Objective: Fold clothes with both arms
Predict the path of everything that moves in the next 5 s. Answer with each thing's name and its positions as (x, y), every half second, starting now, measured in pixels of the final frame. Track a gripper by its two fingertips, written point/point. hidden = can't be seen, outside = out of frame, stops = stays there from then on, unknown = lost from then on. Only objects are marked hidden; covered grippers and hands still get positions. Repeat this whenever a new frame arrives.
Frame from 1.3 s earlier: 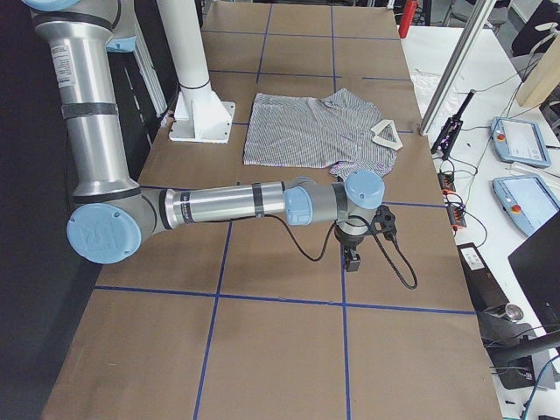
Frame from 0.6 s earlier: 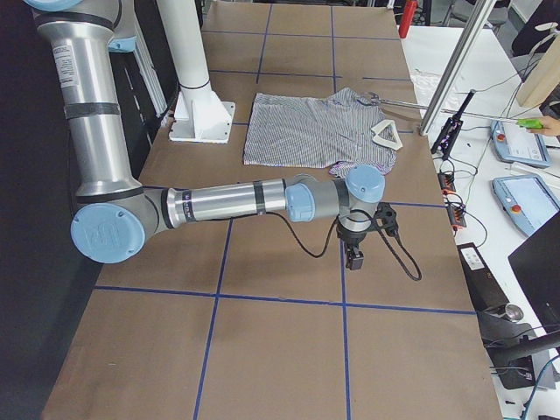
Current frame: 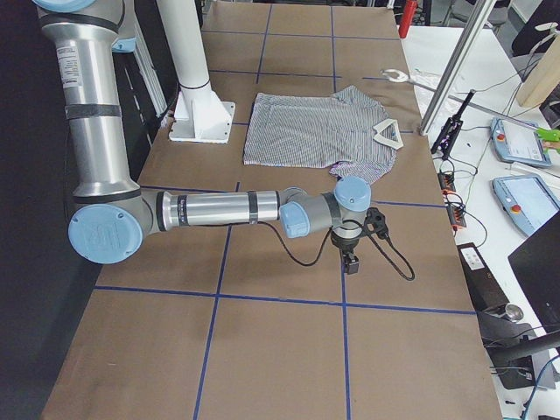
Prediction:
green-handled reacher tool: (477, 106) (487, 118) (497, 131) (506, 142) stops
robot's right gripper: (336, 244)/(347, 270) (338, 236)/(345, 261) (342, 217)/(346, 241) (353, 176)/(352, 196) (368, 172)/(364, 190) (366, 178)/(362, 194) (364, 186)/(361, 196) (362, 190)/(362, 191) (358, 163)/(358, 163) (362, 141)/(362, 141) (370, 135)/(369, 137)

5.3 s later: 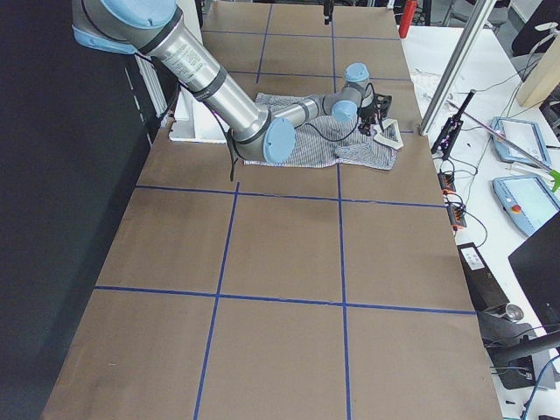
robot's left gripper: (328, 23)/(325, 26) (336, 64)/(336, 69) (351, 77)/(352, 84) (352, 85)/(353, 92) (353, 89)/(353, 92) (359, 92)/(359, 92) (365, 103)/(365, 103) (362, 108)/(362, 109) (334, 95)/(336, 97) (323, 81)/(324, 82) (322, 82)/(324, 84)
robot's right gripper: (373, 126)/(369, 136) (367, 113)/(361, 132) (359, 114)/(354, 134) (357, 113)/(351, 134) (356, 114)/(351, 134) (356, 113)/(351, 133) (356, 113)/(351, 134) (356, 114)/(350, 134) (330, 116)/(321, 135) (284, 129)/(273, 144) (258, 154)/(247, 166)

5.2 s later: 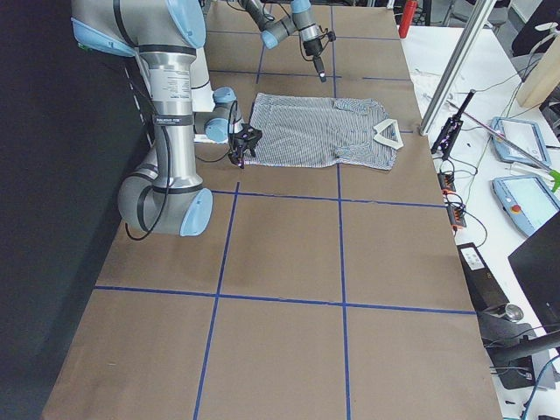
striped polo shirt: (319, 132) (319, 132) (320, 132) (320, 132) (320, 131) (320, 131) (320, 131) (320, 131) (323, 131) (327, 131) (332, 132)
robot's left gripper: (322, 82)/(324, 84) (322, 83)/(324, 85) (322, 83)/(324, 85) (311, 85)/(313, 88) (274, 90)/(277, 96) (263, 92)/(266, 98) (259, 93)/(261, 98) (258, 96)/(258, 96) (247, 90)/(247, 91) (251, 89)/(252, 89) (306, 91)/(306, 91)
robot's right gripper: (255, 157)/(243, 168) (250, 160)/(243, 167) (247, 160)/(247, 161) (250, 153)/(250, 153) (250, 151)/(249, 151) (250, 152)/(249, 153) (250, 152)/(249, 152) (250, 152)/(249, 152) (241, 150)/(241, 150) (251, 142)/(250, 142) (306, 140)/(306, 141)

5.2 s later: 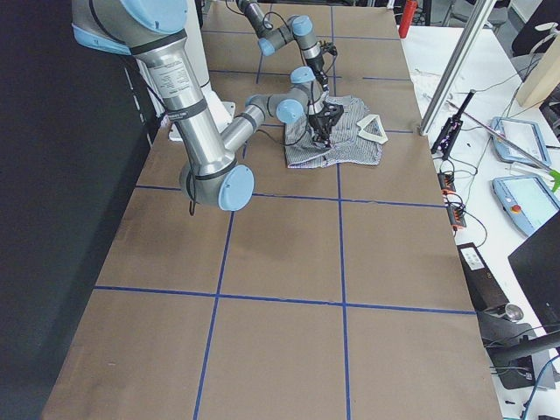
robot's left gripper: (322, 92)/(322, 92) (351, 85)/(351, 85) (358, 90)/(358, 90) (357, 90)/(357, 90) (358, 88)/(359, 90) (356, 87)/(359, 89) (353, 84)/(356, 86) stops
robot's right gripper: (325, 146)/(325, 146) (367, 150)/(367, 150) (375, 153)/(375, 153) (376, 155)/(375, 155) (374, 150)/(371, 156) (371, 140)/(367, 147) (352, 143)/(347, 153) (329, 149)/(321, 160) (324, 156)/(316, 167) (318, 160)/(313, 167) (301, 153)/(301, 153)

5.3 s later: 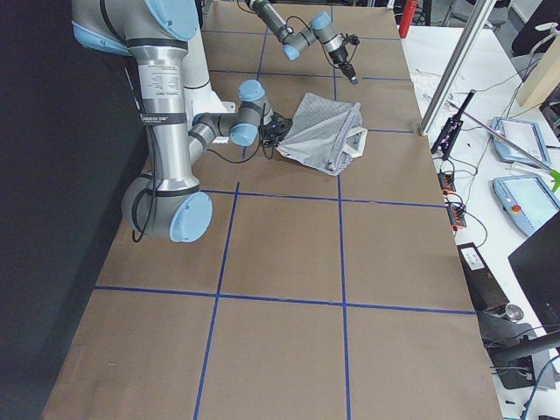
striped polo shirt: (323, 133) (288, 141) (282, 142) (281, 142) (281, 143) (281, 143) (281, 143) (282, 142) (295, 133) (308, 127) (321, 122)
robot's left gripper: (352, 84)/(355, 86) (346, 86)/(349, 87) (326, 87)/(329, 87) (301, 92)/(305, 93) (287, 101)/(291, 104) (286, 102)/(289, 106) (287, 103)/(290, 106) (293, 103)/(293, 103) (322, 90)/(322, 90) (358, 95)/(358, 96) (371, 95)/(371, 95)
robot's right gripper: (269, 144)/(269, 144) (230, 135)/(230, 136) (257, 136)/(246, 148) (287, 129)/(274, 146) (294, 126)/(283, 143) (295, 125)/(283, 143) (295, 126)/(283, 144) (295, 128)/(283, 145) (295, 128)/(283, 146) (295, 127)/(283, 144) (299, 120)/(288, 137)

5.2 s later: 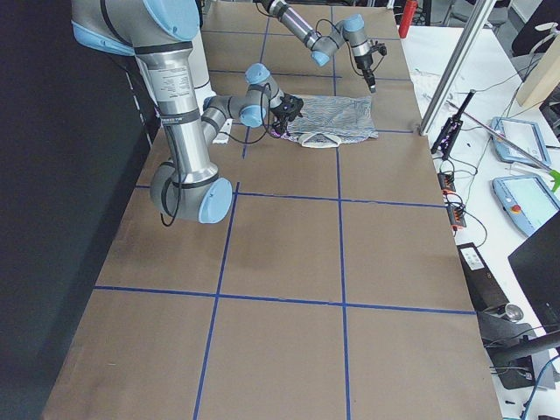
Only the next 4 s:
robot's left gripper: (370, 89)/(372, 91) (363, 76)/(365, 77) stops
robot's right gripper: (302, 117)/(291, 134) (295, 118)/(288, 133) (280, 124)/(277, 138) (278, 126)/(276, 139) (280, 137)/(278, 151) (281, 133)/(280, 147) (291, 119)/(286, 133) (290, 120)/(281, 134) (287, 123)/(276, 136)

